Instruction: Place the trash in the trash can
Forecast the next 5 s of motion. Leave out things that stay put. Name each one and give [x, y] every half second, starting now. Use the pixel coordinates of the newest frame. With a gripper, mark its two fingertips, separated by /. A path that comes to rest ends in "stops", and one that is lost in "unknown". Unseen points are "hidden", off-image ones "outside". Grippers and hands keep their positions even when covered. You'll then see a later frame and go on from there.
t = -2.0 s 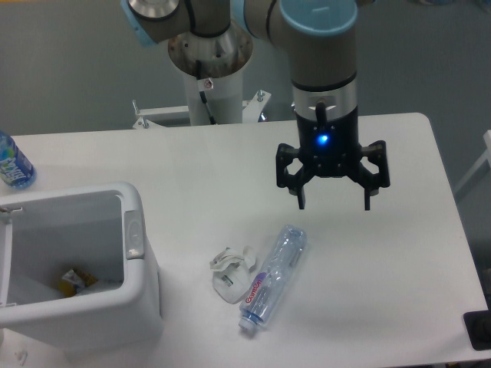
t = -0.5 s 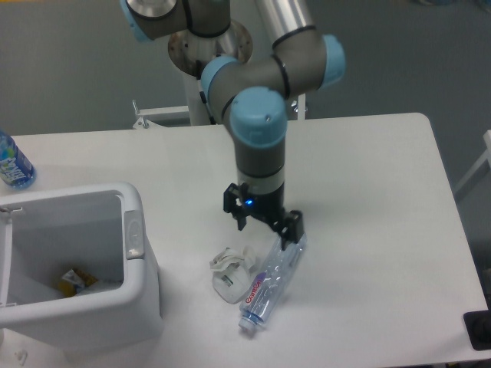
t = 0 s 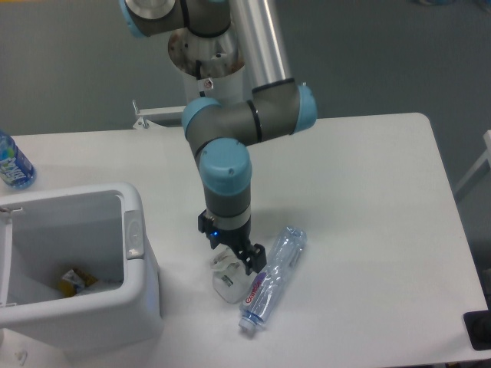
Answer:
crumpled white wrapper: [232, 274] [234, 262] [235, 249] [236, 236] [243, 226] [187, 221] [102, 240] [100, 290] stops
gripper: [249, 270]/[217, 246] [235, 276]/[208, 255] [220, 264]/[220, 264] [212, 233]/[212, 233] [229, 217]/[229, 217] [154, 212]/[154, 212] [96, 218]/[31, 201] [105, 215]/[33, 198] [250, 250]/[188, 251] [325, 286]/[264, 296] [306, 301]/[255, 291]

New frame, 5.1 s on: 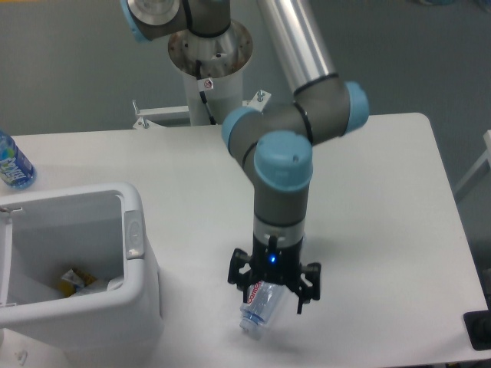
clear plastic bottle: [274, 278] [274, 278] [274, 278] [274, 278] [275, 279] [281, 285] [286, 292] [295, 296] [222, 279] [138, 260] [89, 266]
gripper: [300, 305]/[250, 295] [274, 328]/[230, 315] [270, 333]/[227, 320] [269, 338]/[230, 325] [262, 335]/[241, 329] [258, 334]/[245, 330] [278, 343]/[263, 339] [314, 359]/[294, 360] [276, 322]/[252, 325] [120, 313]/[93, 312] [39, 308]/[11, 305]

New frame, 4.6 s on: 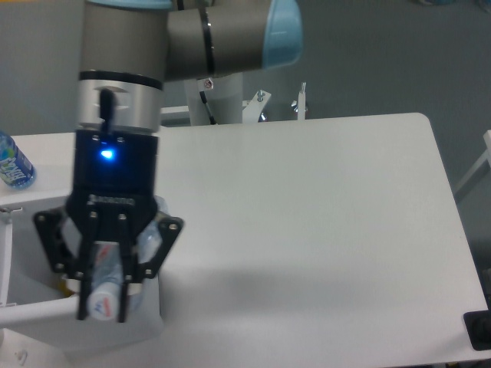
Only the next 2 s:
crumpled white wrapper: hidden hidden [100, 290] hidden [109, 262]
clear plastic bottle: [129, 258] [83, 267] [57, 270] [57, 267] [60, 265]
gripper: [111, 311]/[84, 310] [29, 309]/[1, 305] [12, 319]/outside [184, 297]/[105, 298] [340, 231]/[272, 244]

